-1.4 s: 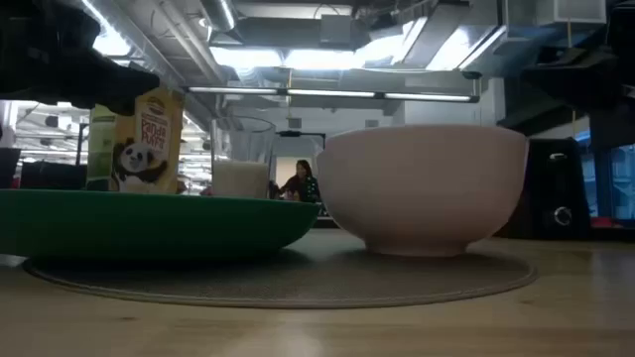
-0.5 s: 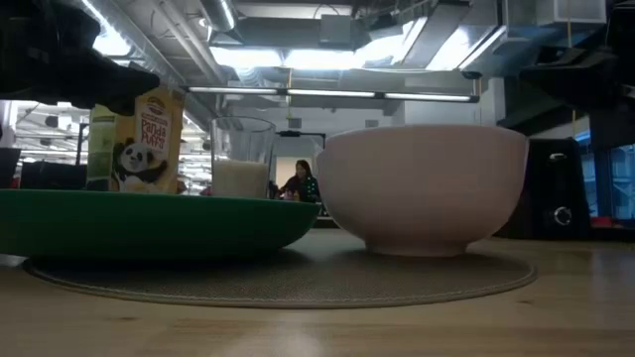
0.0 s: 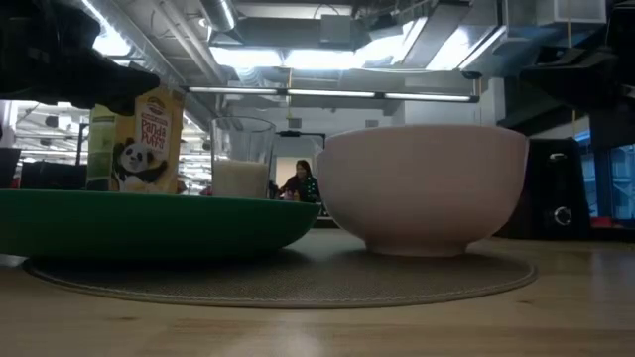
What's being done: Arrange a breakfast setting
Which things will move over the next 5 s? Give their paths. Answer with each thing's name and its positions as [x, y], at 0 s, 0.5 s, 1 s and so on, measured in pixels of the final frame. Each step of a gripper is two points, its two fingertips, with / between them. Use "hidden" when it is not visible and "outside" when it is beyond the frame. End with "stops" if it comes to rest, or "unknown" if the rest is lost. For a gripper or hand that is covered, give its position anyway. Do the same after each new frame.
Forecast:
robot's left gripper: [159, 85]/[159, 85] [161, 87]/[161, 87] [157, 24]/[157, 24] [174, 32]/[174, 32] [183, 22]/[183, 22] outside outside [156, 36]/[168, 37] [143, 68]/[155, 72] [144, 85]/[154, 89] [142, 103]/[148, 106]
robot's right gripper: [522, 73]/[522, 73] [522, 74]/[522, 74] [513, 66]/[513, 66] [503, 74]/[503, 74] [496, 90]/[496, 90] stops

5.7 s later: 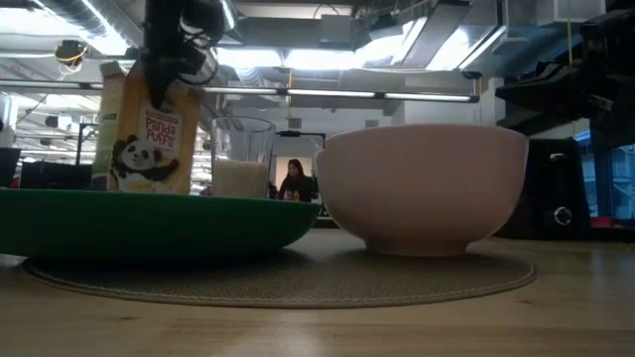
yellow Panda Puffs cereal box: [147, 145] [188, 135] [228, 126] [267, 111] [298, 78] [336, 40] [356, 21] [367, 15] [380, 10] stops
robot's left gripper: [155, 105]/[155, 105] [196, 91]/[196, 91] [233, 78]/[233, 78] [253, 67]/[253, 67] [280, 42]/[280, 42] outside outside outside outside outside outside
robot's right gripper: [496, 93]/[496, 93] [496, 91]/[496, 91] [496, 87]/[496, 87] [494, 83]/[494, 83] [492, 82]/[490, 80] [493, 79]/[489, 78] [495, 61]/[493, 60] [485, 54]/[486, 58] [484, 18]/[476, 41] [450, 4]/[447, 27] outside/[443, 22]

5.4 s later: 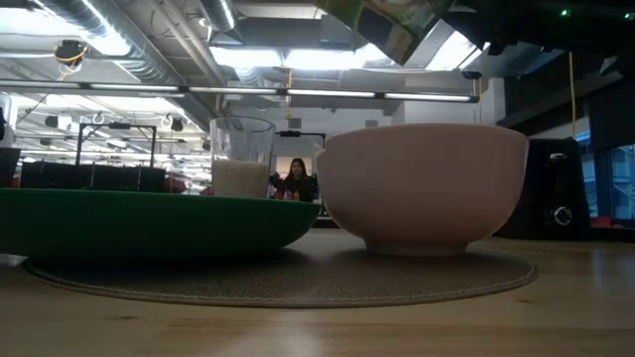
yellow Panda Puffs cereal box: [382, 6] [383, 6] [384, 5] [387, 5] [388, 4] [390, 4] [397, 5] [426, 7] [475, 8] [518, 12] [536, 21]
robot's right gripper: outside/[443, 14] outside/[442, 20] outside/[440, 7] outside outside outside outside outside outside outside outside

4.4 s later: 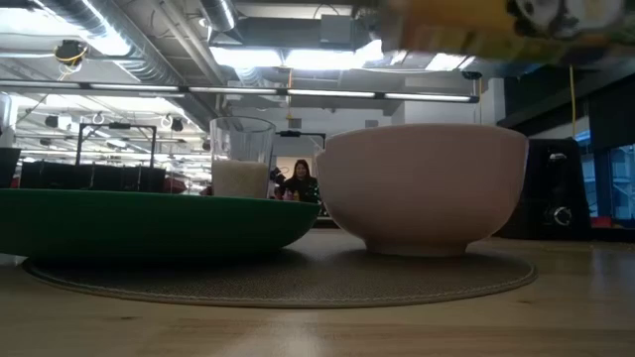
yellow Panda Puffs cereal box: [514, 10] [533, 19] [539, 34] [538, 55] [534, 60] [526, 53] [526, 44] [530, 36] [533, 26] [536, 16] [539, 5]
robot's right gripper: outside outside outside outside/[589, 30] [627, 7]/[577, 37] outside/[561, 28] outside/[560, 26] outside/[583, 16] outside/[571, 2] outside outside

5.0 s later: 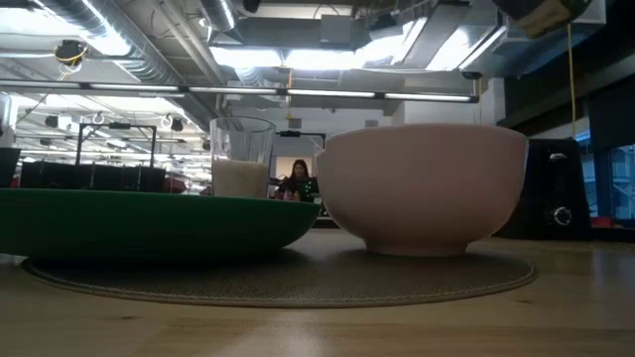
yellow Panda Puffs cereal box: [539, 5] [515, 4] [491, 3] hidden [446, 4] [433, 4] [428, 4] [428, 4] [407, 4] [347, 5] [266, 14]

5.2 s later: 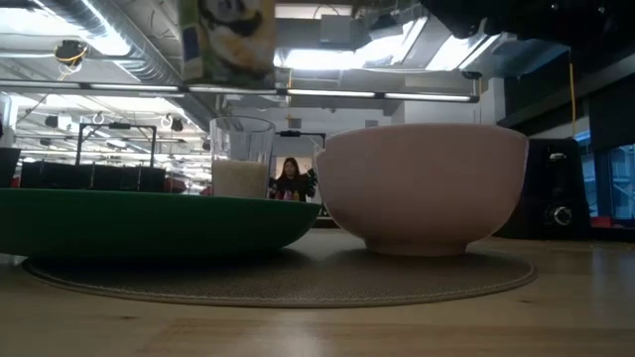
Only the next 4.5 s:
yellow Panda Puffs cereal box: [229, 20] [197, 56] [170, 95] [161, 130] [153, 143] [148, 145] [147, 145] [146, 144] [142, 145] [139, 145]
robot's left gripper: outside [191, 32]/[209, 34] [168, 62]/[187, 67] [159, 102]/[179, 107] [146, 119]/[166, 124] [144, 118]/[167, 125] [142, 116]/[170, 125] [148, 95]/[176, 99] [149, 65]/[176, 66] [183, 33]/[202, 21]

